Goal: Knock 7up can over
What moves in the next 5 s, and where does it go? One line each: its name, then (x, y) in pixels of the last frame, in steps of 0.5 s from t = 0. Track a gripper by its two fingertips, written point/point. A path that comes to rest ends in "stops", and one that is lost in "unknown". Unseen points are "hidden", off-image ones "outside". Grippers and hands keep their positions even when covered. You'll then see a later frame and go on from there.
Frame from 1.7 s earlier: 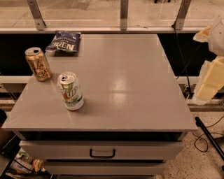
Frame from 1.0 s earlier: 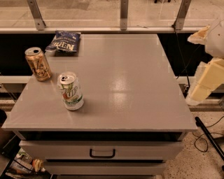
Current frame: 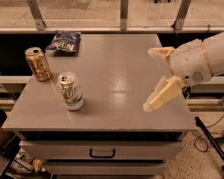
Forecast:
robot gripper: (146, 108)/(149, 51) (134, 106)/(136, 50) (125, 106)/(129, 51) (118, 108)/(123, 55) (109, 112)/(115, 62) (102, 113)/(110, 66) (95, 113)/(103, 67) (87, 113)/(95, 67) (79, 114)/(89, 69) (73, 115)/(83, 68) (65, 112)/(73, 70)

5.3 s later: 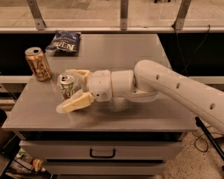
white and green 7up can: (71, 91) (69, 93) (68, 93) (69, 89) (69, 85) (75, 67) (82, 52) (87, 45) (91, 43) (91, 52) (91, 61)
robot gripper: (59, 109)/(67, 72) (57, 101)/(59, 81) (56, 100)/(58, 83) (57, 95)/(58, 79) (57, 91)/(59, 75) (63, 71)/(65, 58) (70, 54)/(71, 43) (76, 45)/(77, 36) (81, 43)/(83, 34) (80, 54)/(81, 44) (79, 64)/(80, 54)

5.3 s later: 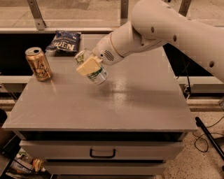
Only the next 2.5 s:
white and green 7up can: (91, 67) (89, 78) (88, 82) (88, 83) (87, 84) (84, 85)
robot gripper: (79, 71)/(79, 60) (76, 83)/(76, 72) (75, 88)/(75, 76) (74, 89)/(75, 77) (73, 91)/(74, 79) (70, 93)/(72, 77)

